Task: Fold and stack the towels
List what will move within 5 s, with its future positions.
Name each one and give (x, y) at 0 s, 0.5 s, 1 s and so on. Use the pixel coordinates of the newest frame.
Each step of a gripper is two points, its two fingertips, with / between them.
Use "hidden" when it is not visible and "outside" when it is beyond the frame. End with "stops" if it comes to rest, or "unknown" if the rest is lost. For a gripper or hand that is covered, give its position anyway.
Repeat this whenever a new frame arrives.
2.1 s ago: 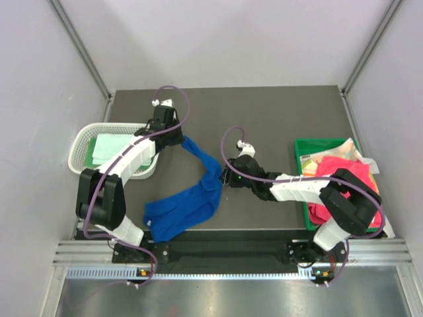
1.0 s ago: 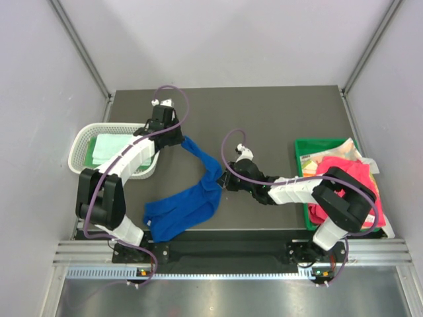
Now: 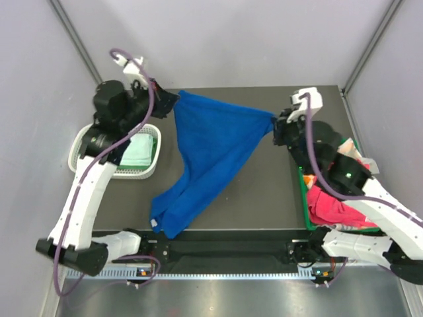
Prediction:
blue towel: (208, 153) (216, 129) (235, 137) (233, 142) (233, 139) (233, 140) (234, 134) (213, 144) (160, 189) (193, 197) (197, 200)
robot's left gripper: (178, 96)/(178, 96) (153, 81)/(153, 81) (149, 84)/(149, 84) (141, 97)/(141, 97) (173, 52)/(173, 52) (188, 65)/(188, 65) (189, 69)/(189, 69) (153, 101)/(153, 101) (165, 100)/(165, 100) (242, 126)/(242, 126) (214, 134)/(214, 134)
robot's right gripper: (273, 116)/(273, 116) (303, 86)/(303, 86) (328, 95)/(328, 95) (339, 104)/(339, 104) (290, 51)/(290, 51) (260, 58)/(260, 58) (269, 64)/(269, 64) (357, 98)/(357, 98) (335, 109)/(335, 109) (277, 124)/(277, 124) (248, 147)/(248, 147)

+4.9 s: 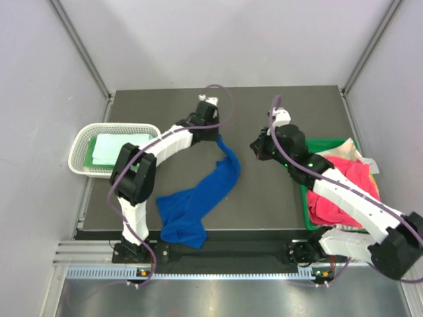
blue towel: (196, 201) (198, 199) (199, 199) (199, 198) (199, 198) (200, 196) (204, 189) (208, 182) (213, 172) (223, 148) (232, 134)
robot's left gripper: (218, 137)/(218, 137) (228, 139)/(228, 139) (231, 143)/(231, 143) (232, 144)/(232, 144) (231, 144)/(231, 144) (231, 142)/(231, 142) (222, 136)/(222, 136) (204, 126)/(204, 126) (193, 106)/(193, 106) (172, 71)/(172, 71) (169, 72)/(169, 72)
robot's right gripper: (251, 144)/(251, 144) (220, 158)/(222, 157) (211, 159)/(216, 158) (211, 161)/(217, 161) (212, 165)/(218, 165) (217, 166)/(218, 166) (222, 144)/(222, 144) (256, 159)/(256, 159) (268, 138)/(268, 138) (297, 97)/(297, 97) (314, 93)/(314, 93)

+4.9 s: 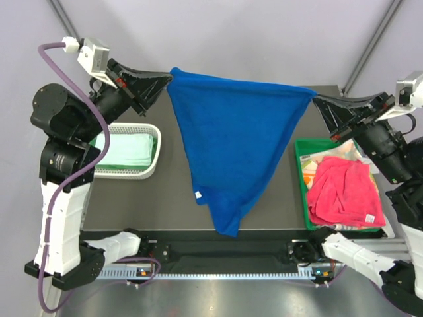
blue towel: (232, 135) (234, 126) (239, 123) (237, 123) (234, 126) (233, 135) (233, 151) (233, 165) (232, 166) stops
robot's left gripper: (170, 73)/(170, 73) (160, 56)/(160, 56) (161, 52)/(161, 52) (170, 47)/(170, 47) (191, 36)/(191, 36) (197, 64)/(197, 64) (198, 95)/(198, 95) (199, 123)/(199, 123) (196, 138)/(196, 138) (196, 153)/(196, 153) (198, 163)/(198, 163)
robot's right gripper: (314, 93)/(314, 93) (326, 82)/(326, 82) (337, 78)/(337, 78) (328, 68)/(328, 68) (286, 46)/(286, 46) (273, 57)/(273, 57) (269, 93)/(269, 93) (273, 133)/(273, 133) (269, 153)/(269, 153) (268, 166)/(268, 166) (268, 177)/(268, 177)

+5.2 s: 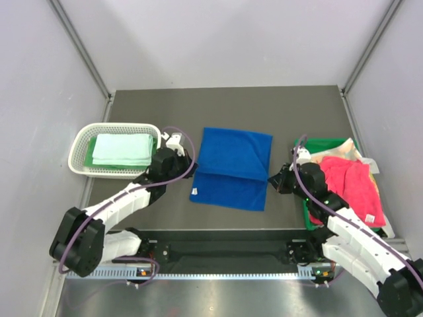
robot's left gripper: (197, 165)/(197, 165) (195, 175)/(195, 175) (195, 184)/(196, 184) (196, 184)/(196, 184) (193, 186)/(195, 186) (190, 179)/(196, 179) (190, 186)/(196, 185) (191, 194)/(192, 194) (189, 198)/(189, 198) (195, 183)/(195, 183) (200, 194)/(200, 194)
robot's right gripper: (269, 179)/(269, 179) (269, 188)/(269, 188) (266, 195)/(266, 195) (266, 196)/(266, 196) (263, 199)/(267, 199) (263, 195)/(269, 196) (262, 199)/(270, 200) (260, 202)/(267, 203) (259, 205)/(265, 206) (257, 204)/(263, 204) (253, 206)/(259, 206)

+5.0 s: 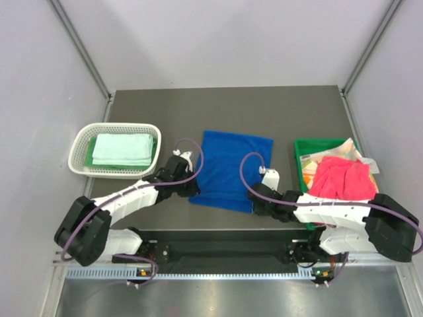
robot's left gripper: (201, 193)/(201, 193) (198, 197)/(198, 197) (198, 195)/(198, 195) (209, 193)/(212, 193) (209, 203)/(209, 203) (207, 203)/(207, 203) (225, 191)/(227, 191) (237, 208)/(237, 208) (231, 213)/(231, 213) (229, 147)/(231, 147) (204, 134)/(211, 134)
robot's right gripper: (254, 206)/(260, 206) (260, 204)/(261, 204) (263, 206)/(268, 206) (259, 205)/(266, 206) (264, 208)/(264, 208) (266, 207)/(270, 208) (262, 206)/(265, 207) (267, 207)/(267, 207) (268, 208)/(274, 209) (277, 156)/(282, 157) (271, 146)/(277, 149)

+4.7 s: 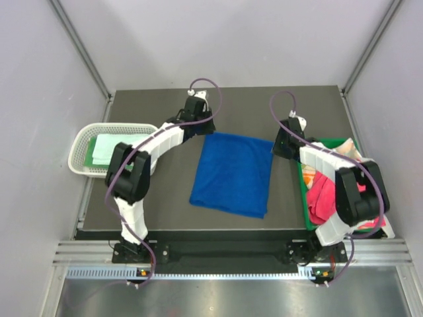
blue towel: (233, 174) (233, 174) (233, 174) (233, 169) (233, 163) (233, 158) (233, 160) (232, 162) (231, 165) stops
robot's left gripper: (211, 130)/(215, 129) (205, 134)/(212, 134) (204, 134)/(209, 134) (206, 133)/(210, 133) (209, 131)/(209, 131) (203, 118)/(203, 118) (204, 119)/(204, 119) (198, 140)/(198, 140) (194, 150)/(194, 150) (194, 161)/(194, 161) (192, 169)/(192, 169)
robot's right gripper: (274, 150)/(280, 152) (270, 146)/(276, 148) (271, 145)/(277, 146) (272, 142)/(275, 143) (272, 140)/(272, 140) (273, 123)/(273, 123) (275, 126)/(275, 126) (270, 154)/(270, 154) (268, 165)/(268, 165) (267, 171)/(268, 171) (267, 178)/(267, 178)

